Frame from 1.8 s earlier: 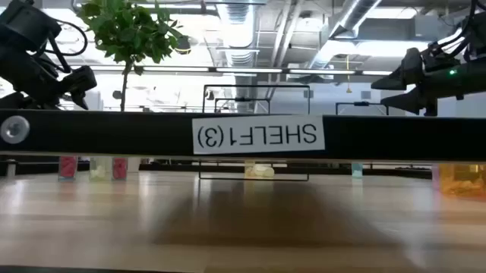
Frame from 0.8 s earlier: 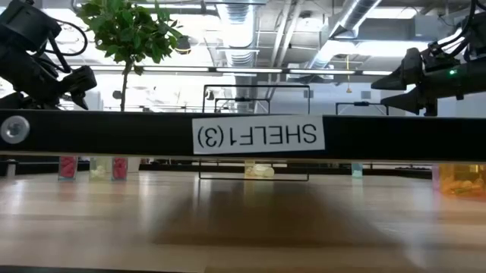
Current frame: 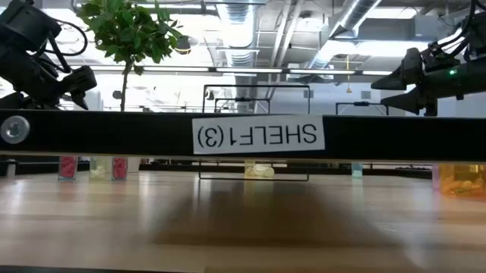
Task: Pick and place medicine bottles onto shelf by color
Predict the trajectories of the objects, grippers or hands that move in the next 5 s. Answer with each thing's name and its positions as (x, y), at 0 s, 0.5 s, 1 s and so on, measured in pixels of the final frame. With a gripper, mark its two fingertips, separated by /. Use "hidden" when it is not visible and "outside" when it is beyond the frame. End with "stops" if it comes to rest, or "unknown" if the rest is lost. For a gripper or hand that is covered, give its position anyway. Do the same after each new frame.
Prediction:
robot's right gripper: (371, 88)/(382, 103) (371, 88)/(382, 103) (371, 88)/(382, 103) (371, 88)/(382, 103) (376, 65)/(384, 86) (371, 40)/(380, 62) (342, 67)/(358, 86) (339, 94)/(362, 107) (342, 117)/(371, 125) (342, 141)/(371, 146) (340, 162)/(370, 166)

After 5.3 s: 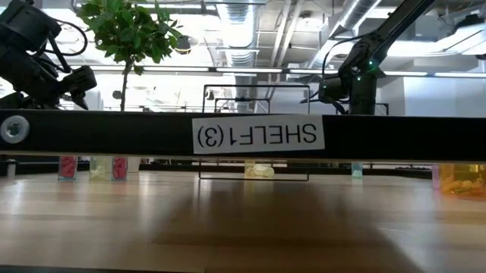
light blue medicine bottle: (357, 164) (357, 164) (356, 163) hidden (370, 92) (362, 80) (312, 91) (278, 114) (267, 117) (266, 121) (257, 133)
robot's right gripper: (341, 163)/(371, 166) (343, 163)/(366, 166) (348, 163)/(359, 165) (358, 132)/(371, 131) (368, 88)/(382, 88) (352, 78)/(369, 79) (293, 88)/(309, 91) (267, 112)/(278, 116) (259, 113)/(267, 117) (254, 114)/(267, 117) (248, 129)/(262, 132)

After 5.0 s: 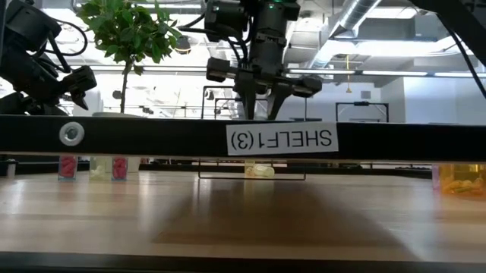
robot's right gripper: (248, 129)/(262, 132) (246, 129)/(260, 132) (240, 122)/(268, 127) (249, 73)/(281, 82) (264, 64)/(294, 71) (293, 50)/(316, 55) (376, 82)/(402, 83) (407, 115)/(450, 115) (412, 147)/(463, 150) (409, 155)/(459, 161) (418, 156)/(445, 159)

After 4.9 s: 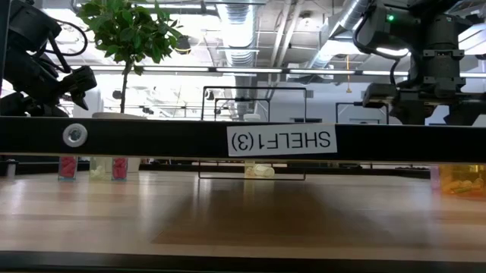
pink medicine bottle: (441, 168) (426, 156) (394, 126) (343, 111) (301, 118) (287, 124) (284, 125) (288, 125) (292, 126) (291, 125) (283, 124)
black metal shelf with label: (257, 142) (257, 142) (257, 142) (257, 142) (257, 142) (257, 142) (257, 142) (257, 142) (266, 144) stops
robot's right gripper: (415, 156)/(449, 160) (413, 153)/(437, 156) (379, 117)/(400, 119) (323, 102)/(342, 105) (283, 109)/(301, 113) (272, 115)/(289, 119) (269, 114)/(285, 119) (277, 117)/(293, 121) (280, 119)/(296, 122) (278, 118)/(296, 121) (271, 117)/(287, 117)

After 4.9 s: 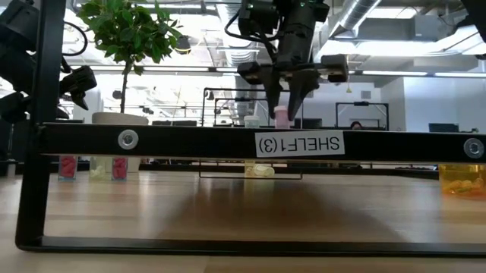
pink medicine bottle: (283, 124) (284, 126) (281, 126) (277, 127) (276, 128) (276, 130) stops
robot's right gripper: (269, 116)/(286, 117) (273, 120)/(287, 120) (270, 120)/(281, 120) (269, 120)/(279, 120) (266, 123)/(277, 124) (267, 124)/(278, 125) (267, 124)/(278, 125) (265, 127)/(277, 128) (264, 130)/(277, 132) (260, 123)/(285, 125) (274, 88)/(303, 88)

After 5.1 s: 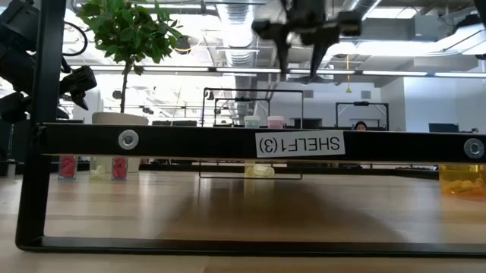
large orange medicine bottle: (464, 168) (464, 168) (464, 168) (464, 168) (464, 168) (464, 168) (439, 148) (414, 129) (373, 113) (329, 111) (307, 114)
robot's right gripper: (283, 76)/(311, 77) (366, 57)/(384, 57) (435, 98)/(471, 94) (423, 113)/(484, 112) (422, 141)/(483, 146) (434, 156)/outside (441, 157)/(477, 162) (406, 128)/(441, 133) (345, 108)/(376, 113) (299, 104)/(327, 110) (283, 111)/(311, 117)

